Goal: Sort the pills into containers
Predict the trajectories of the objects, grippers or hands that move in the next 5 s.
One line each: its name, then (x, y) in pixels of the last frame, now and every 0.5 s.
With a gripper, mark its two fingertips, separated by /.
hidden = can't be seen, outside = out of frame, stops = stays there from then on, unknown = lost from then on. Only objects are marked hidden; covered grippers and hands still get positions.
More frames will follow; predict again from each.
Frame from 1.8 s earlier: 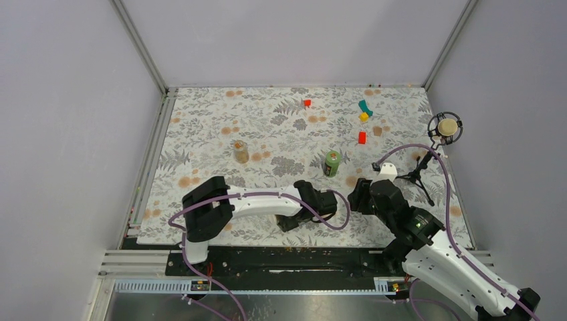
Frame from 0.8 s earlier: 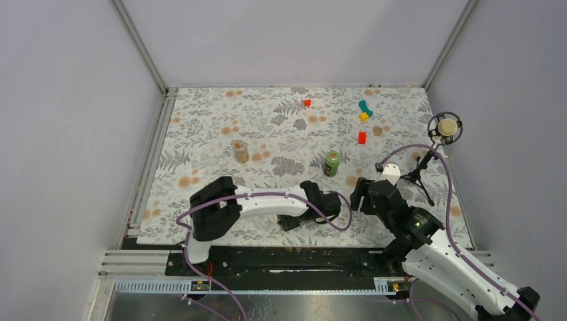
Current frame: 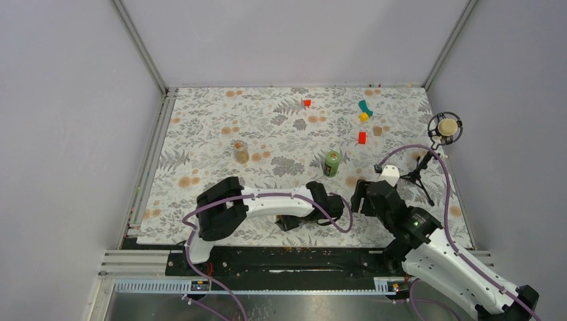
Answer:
robot's left gripper: (272, 206)/(276, 220) (272, 207)/(275, 220) (273, 206)/(276, 220) (273, 205)/(276, 218) (271, 205)/(274, 219) (270, 204)/(276, 217) (282, 195)/(291, 207) (299, 182)/(311, 190) (314, 179)/(323, 189) stops
robot's right gripper: (352, 198)/(372, 200) (353, 200)/(373, 201) (353, 199)/(373, 200) (353, 198)/(373, 200) (353, 198)/(373, 200) (352, 198)/(372, 200) (344, 194)/(364, 196) (320, 195)/(337, 191) (308, 182)/(322, 174) (306, 179)/(318, 173) (308, 175)/(319, 171)

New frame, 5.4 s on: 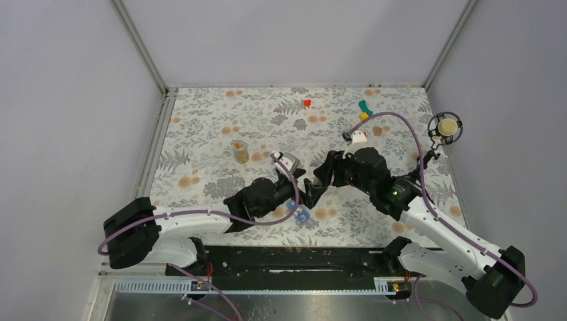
robot's left gripper: (306, 171)/(326, 186) (294, 176)/(314, 184) (294, 179)/(314, 185) (293, 172)/(313, 175) (306, 170)/(318, 169) (315, 170)/(324, 168) (322, 173)/(329, 171) (321, 171)/(327, 170) stops
robot's right gripper: (315, 171)/(328, 168) (323, 183)/(336, 182) (322, 177)/(335, 175) (314, 173)/(336, 168) (328, 182)/(346, 185) (334, 174)/(345, 179) (335, 175)/(343, 180) (334, 175)/(342, 180) (333, 174)/(340, 180) (331, 173)/(336, 177) (329, 172)/(334, 175)

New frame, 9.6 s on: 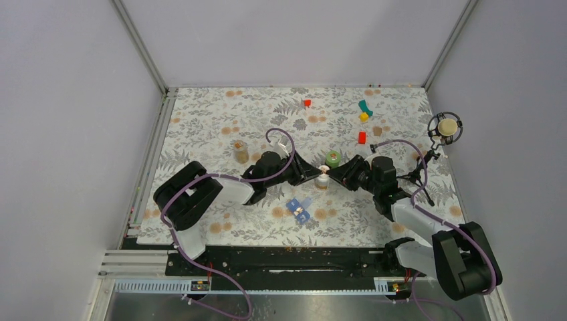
robot's left gripper: (318, 174)/(322, 172) (317, 186)/(324, 182) (314, 177)/(321, 174) (309, 167)/(316, 164) (313, 165)/(319, 163) stops

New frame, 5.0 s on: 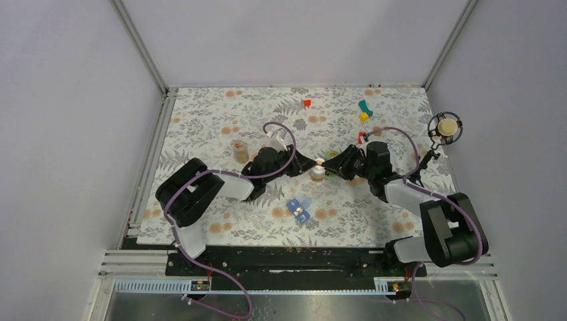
robot's left gripper: (314, 164)/(316, 163) (313, 162)/(321, 160) (297, 160)/(309, 159) (277, 200)/(289, 201) (275, 209)/(286, 205) (287, 210)/(292, 207) (286, 209)/(291, 205) (289, 207)/(292, 203) (289, 207)/(292, 203) (290, 207)/(294, 203) (295, 206)/(301, 201)
robot's right gripper: (322, 164)/(325, 166) (323, 157)/(326, 160) (326, 159)/(334, 163) (327, 192)/(334, 194) (320, 199)/(325, 201) (319, 199)/(322, 201) (316, 198)/(320, 200) (315, 199)/(318, 201) (310, 198)/(314, 201) (306, 203)/(311, 205) (308, 204)/(313, 207)

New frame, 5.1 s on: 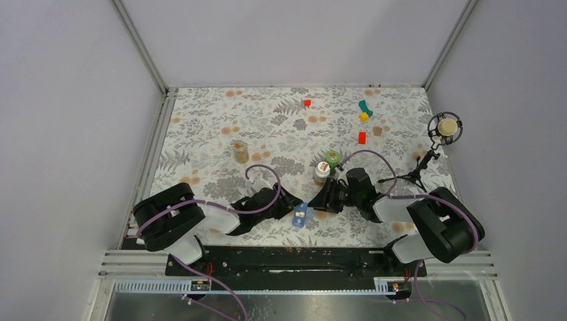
robot's left gripper: (295, 206)/(301, 201) (295, 207)/(303, 202) (295, 207)/(304, 203) (299, 210)/(306, 205) (291, 213)/(302, 207) (292, 220)/(299, 218) (297, 226)/(302, 225) stops
robot's right gripper: (308, 204)/(314, 207) (309, 202)/(316, 206) (323, 201)/(329, 204) (325, 215)/(330, 217) (320, 215)/(325, 216) (318, 215)/(323, 217) (317, 216)/(322, 217) (314, 214)/(318, 216) (310, 215)/(316, 217) (308, 214)/(313, 217) (306, 213)/(312, 215)

